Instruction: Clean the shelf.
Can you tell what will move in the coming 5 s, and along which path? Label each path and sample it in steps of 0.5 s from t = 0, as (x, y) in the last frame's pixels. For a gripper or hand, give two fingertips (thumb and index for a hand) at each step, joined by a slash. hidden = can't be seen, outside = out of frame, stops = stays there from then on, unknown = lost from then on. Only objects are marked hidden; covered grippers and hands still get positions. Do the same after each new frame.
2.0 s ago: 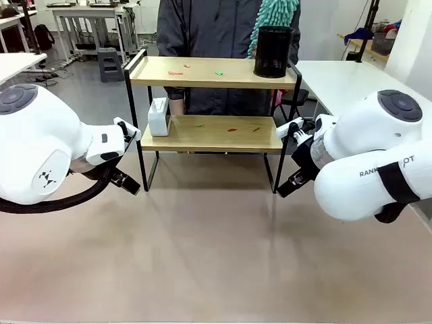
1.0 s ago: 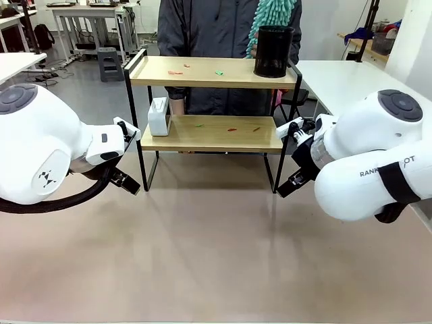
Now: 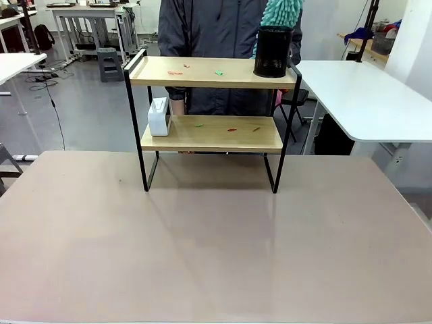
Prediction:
teal microfiber duster: (282, 7) (318, 21) (342, 80) (347, 92) (347, 92) (345, 92) (346, 92) (348, 93) (357, 99) (393, 127) (421, 148)
hand on the left: (190, 142)/(191, 153) (191, 142)/(190, 152) (192, 142)/(191, 152) (192, 142)/(192, 153) (192, 142)/(192, 153) (191, 142)/(190, 153) (191, 142)/(190, 153) (190, 142)/(190, 153) (188, 142)/(188, 152) (177, 142)/(177, 152) (169, 142)/(169, 152)
hand on the right: (265, 42)/(262, 52) (292, 52)/(289, 60) (320, 73)/(308, 85) (326, 76)/(312, 90) (325, 76)/(312, 89) (324, 76)/(311, 89) (325, 75)/(311, 92) (328, 75)/(313, 98) (324, 80)/(309, 107) (288, 109)/(284, 126) (260, 132)/(264, 142)
robot's right gripper: outside outside outside outside (404, 125)/(396, 86) (372, 123)/(366, 84) (360, 99)/(360, 94) (362, 105)/(361, 93) (361, 103)/(361, 98) outside outside

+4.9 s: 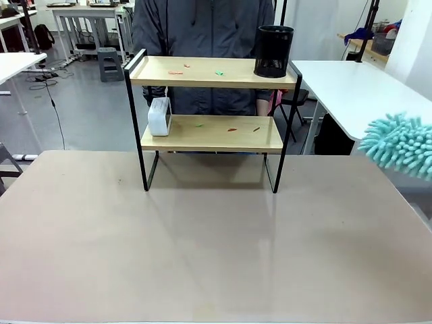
teal microfiber duster: (422, 150) (420, 138) (420, 138) (420, 138) (424, 117) (426, 28) (366, 23) (348, 24) (299, 43) (273, 52) (228, 55)
black mesh pen holder: (273, 52) (273, 52) (273, 52) (273, 20) (254, 16) (228, 15) (221, 24) (231, 18) (243, 11) (251, 10) (256, 11)
hand on the left: (169, 142)/(169, 152) outside (170, 142)/(170, 152) (185, 142)/(184, 152) (189, 142)/(187, 153) (180, 142)/(181, 153) (174, 142)/(173, 152) (178, 142)/(179, 152) (188, 142)/(187, 153) (196, 142)/(196, 153) (198, 142)/(197, 153)
hand on the right: (260, 132)/(265, 142) (259, 132)/(263, 142) (293, 49)/(308, 45) (282, 18)/(290, 14) (259, 14)/(260, 11) (233, 12)/(230, 8) (226, 19)/(224, 16) (237, 13)/(235, 10) (250, 9)/(248, 5) (259, 6)/(257, 3) (264, 8)/(262, 4)
robot's right gripper: outside outside outside outside outside outside (384, 55)/(379, 54) (410, 40)/(405, 39) (315, 59)/(310, 59) (302, 68)/(297, 68) (251, 70)/(246, 69)

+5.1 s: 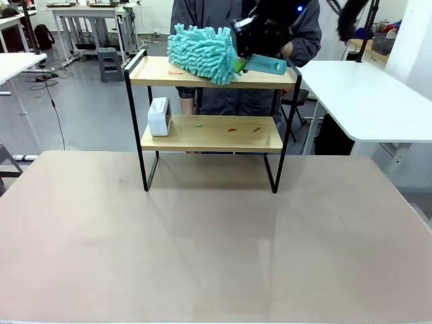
teal microfiber duster: (218, 55) (236, 59) (311, 43) (412, 8) (420, 122) (415, 135) (415, 133) (415, 132) (414, 140) (386, 149) (321, 142)
black mesh pen holder: (257, 11) (258, 11) (258, 9) (258, 8) (260, 5) (263, 47) (264, 49) stops
white digital clock: (159, 117) (159, 117) (159, 117) (159, 117) (159, 117) (159, 117) (159, 117) (191, 87) (201, 16) (198, 3) (198, 8)
pink paper clip: (175, 73) hidden (198, 234) stops
hand on the left: (198, 142)/(197, 153) (201, 142)/(201, 153) (201, 142)/(200, 153) (201, 142)/(200, 153) (201, 142)/(200, 153) (200, 142)/(198, 153) (179, 120)/(155, 119) (192, 84)/(180, 93) (190, 20)/(209, 21) (191, 4)/(210, 0) (190, 12)/(207, 1)
hand on the right: (265, 8)/(263, 5) (265, 8)/(263, 4) (268, 5)/(266, 1) (267, 5)/(265, 1) (269, 3)/(265, 7) (274, 28)/(277, 36) (280, 55)/(285, 61) (279, 117)/(283, 127) (269, 130)/(273, 141) (262, 132)/(266, 142) outside
robot's right gripper: (242, 70)/(238, 70) (273, 68)/(270, 67) (366, 57)/(368, 55) outside outside outside outside outside outside outside (352, 160)/(349, 162)

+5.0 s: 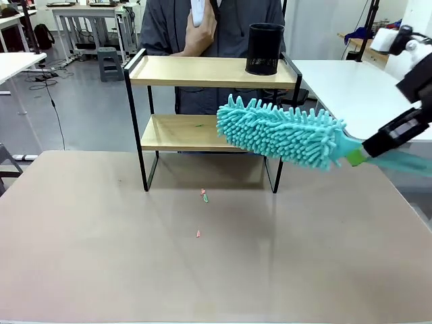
teal microfiber duster: (321, 142) (300, 136) (279, 127) (286, 124) (277, 129) (247, 130) (221, 134) (226, 141) (308, 141) (410, 127) (420, 122)
white digital clock: (198, 8) (199, 4) (210, 4) (214, 4) (207, 3) (204, 3) (202, 3) (206, 3) (212, 4) (218, 5) (220, 5)
green paper clip: (199, 126) (199, 126) (199, 126) (199, 126) (199, 126) (199, 126) hidden hidden (163, 214) stops
red paper clip: hidden hidden (232, 130) (232, 130) (232, 130) (216, 130) (193, 131) hidden (171, 200) stops
red paper clip: hidden hidden hidden (257, 129) (250, 130) (220, 132) (196, 133) hidden (181, 198) stops
hand on the left: (190, 12)/(207, 1) (191, 6)/(209, 0) (202, 5)/(220, 0) (206, 5)/(224, 0) (200, 5)/(217, 0) (196, 5)/(214, 0) (196, 5)/(212, 0) (199, 5)/(216, 0) (204, 5)/(222, 0) (210, 5)/(229, 0) (212, 4)/(230, 0)
robot's right gripper: (352, 160)/(349, 162) (332, 154)/(328, 156) (294, 148)/(289, 148) (305, 143)/(300, 143) (295, 151)/(290, 151) (264, 152)/(260, 152) (239, 154)/(235, 155) (260, 157)/(258, 159) (354, 165)/(355, 166) outside outside

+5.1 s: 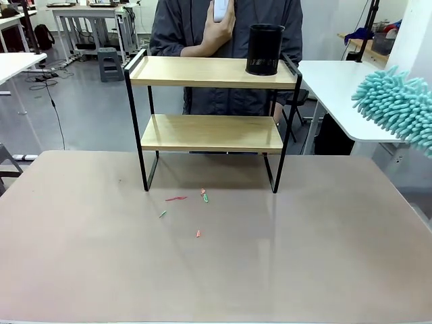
teal microfiber duster: (422, 122) (422, 123) (422, 123) (413, 86) (404, 76) (379, 163) (307, 190) (283, 173) (277, 149) stops
white digital clock: (221, 5) (216, 31) (210, 96) (187, 108) (168, 117) stops
hand on the left: (212, 3)/(231, 0) (209, 26)/(220, 28) (206, 82)/(198, 99) (206, 89)/(189, 94) (206, 95)/(182, 91) outside (198, 142)/(197, 153) (203, 142)/(202, 153) (194, 142)/(193, 153) stops
hand on the right: (271, 131)/(275, 142) (272, 131)/(276, 142) (273, 131)/(277, 142) (273, 131)/(277, 142) (272, 131)/(276, 142) outside (279, 138)/(282, 149) (282, 138)/(285, 149) (279, 138)/(282, 148) outside outside
robot's left gripper: outside outside outside outside (64, 64)/(112, 80) (54, 68)/(103, 78) (143, 116)/(177, 119) (182, 144)/(204, 144) (186, 153)/(210, 152) (189, 172)/(205, 168) (199, 174)/(205, 173)
robot's right gripper: outside outside outside outside outside outside (372, 196)/(376, 199) (356, 172)/(360, 173) (347, 157)/(350, 157) (349, 157)/(352, 157) (349, 158)/(355, 157)

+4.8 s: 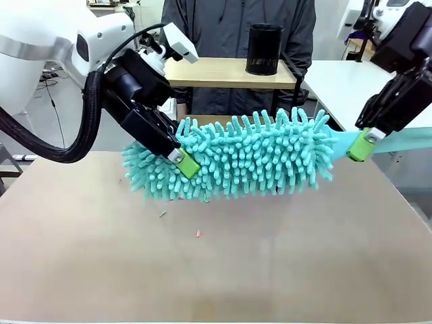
teal microfiber duster: (279, 151) (282, 149) (278, 155) (260, 138) (145, 10) (54, 59) (54, 131) (54, 131) (54, 129) (58, 126) (96, 44)
hand on the left: (190, 142)/(190, 153) (190, 142)/(190, 153) (190, 142)/(190, 153) (190, 142)/(190, 153) (190, 142)/(188, 153) (190, 142)/(187, 153) (165, 125)/(157, 132) (95, 108)/(92, 117) (103, 110)/(99, 107) (107, 107)/(103, 104) (138, 80)/(132, 84)
robot's left gripper: (201, 174)/(202, 174) (200, 175)/(204, 174) (194, 178)/(199, 176) (178, 166)/(183, 165) (101, 42)/(107, 44) (32, 75)/(33, 81) (47, 136)/(45, 142) (47, 137)/(45, 143) (47, 133)/(43, 144) (48, 124)/(40, 150) (52, 121)/(57, 154)
robot's right gripper: (350, 158)/(353, 158) (348, 149)/(367, 146) (367, 107)/(379, 88) (402, 164)/(402, 134) (397, 176)/(394, 146) (399, 172)/(397, 141) stops

